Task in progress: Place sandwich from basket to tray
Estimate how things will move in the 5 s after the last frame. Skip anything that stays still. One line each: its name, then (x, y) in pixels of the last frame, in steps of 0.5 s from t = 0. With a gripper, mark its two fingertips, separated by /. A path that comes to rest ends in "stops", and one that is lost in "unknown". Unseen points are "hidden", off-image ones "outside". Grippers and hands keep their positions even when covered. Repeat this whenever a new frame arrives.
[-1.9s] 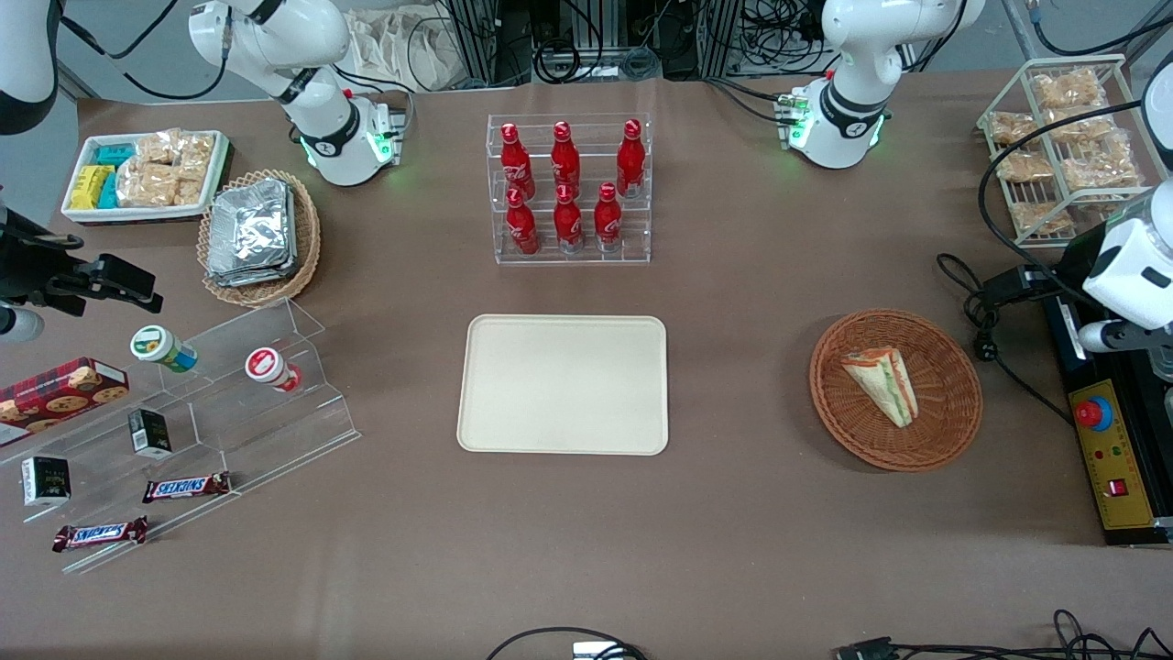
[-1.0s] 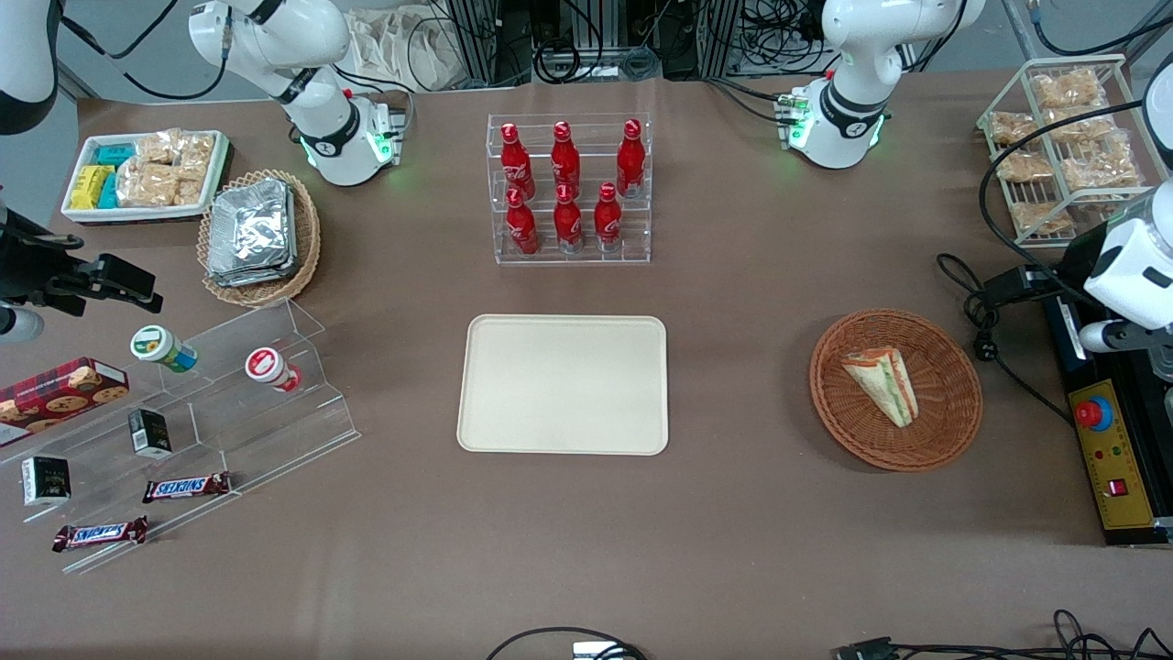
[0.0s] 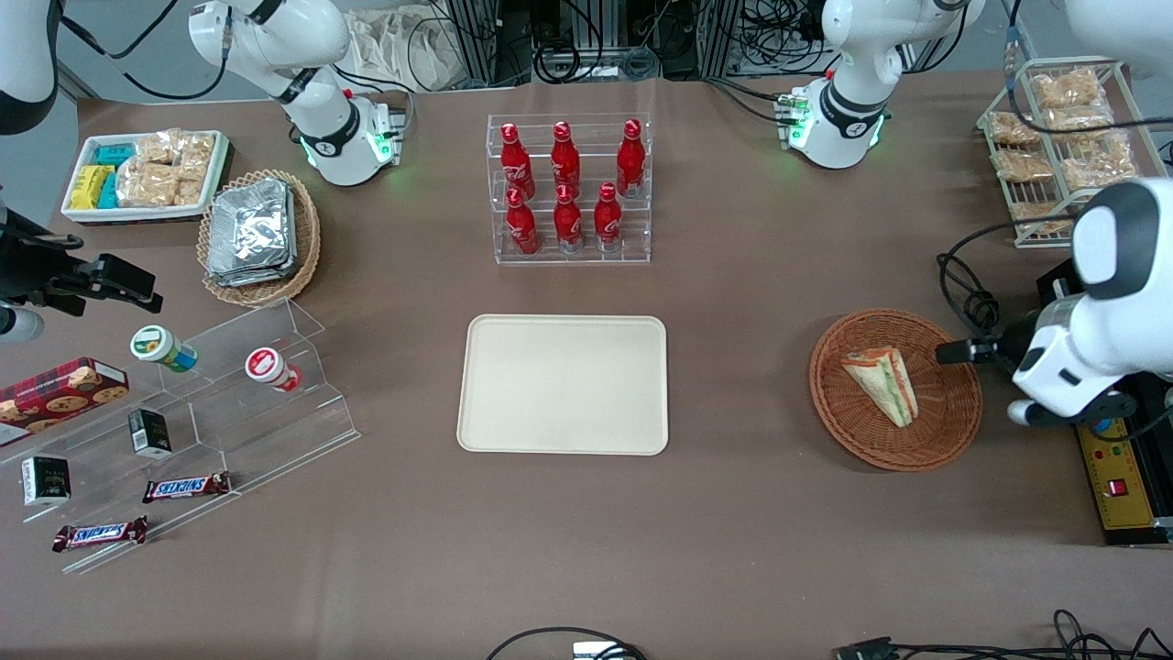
wrapped triangular sandwich: (883, 383) (883, 383) (883, 383) (883, 383) (887, 384) (880, 384) (837, 374) (794, 365) (707, 379) hidden hidden
gripper: (940, 356)/(999, 348) (896, 382)/(948, 372) (866, 389)/(914, 380) (859, 384)/(905, 374) (865, 379)/(889, 373) (899, 379)/(912, 376) (888, 381)/(900, 380) (780, 365)/(793, 366) (694, 364)/(706, 367) (649, 359)/(660, 362) (635, 368)/(645, 371)

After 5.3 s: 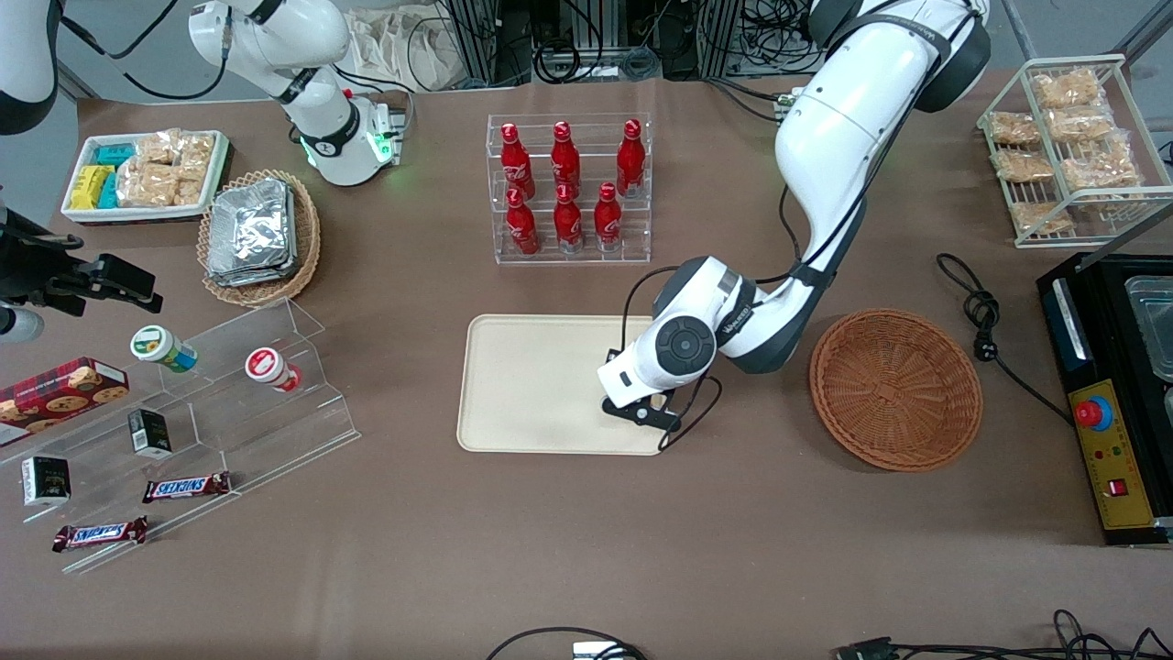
gripper: (632, 372)/(641, 374) (616, 372)/(654, 382) (636, 407)/(688, 418) (793, 411)/(860, 415) (921, 360)/(997, 354) (941, 331)/(1018, 321) (943, 327)/(1019, 318) (974, 302)/(1051, 293) (1002, 289)/(1082, 288) stops

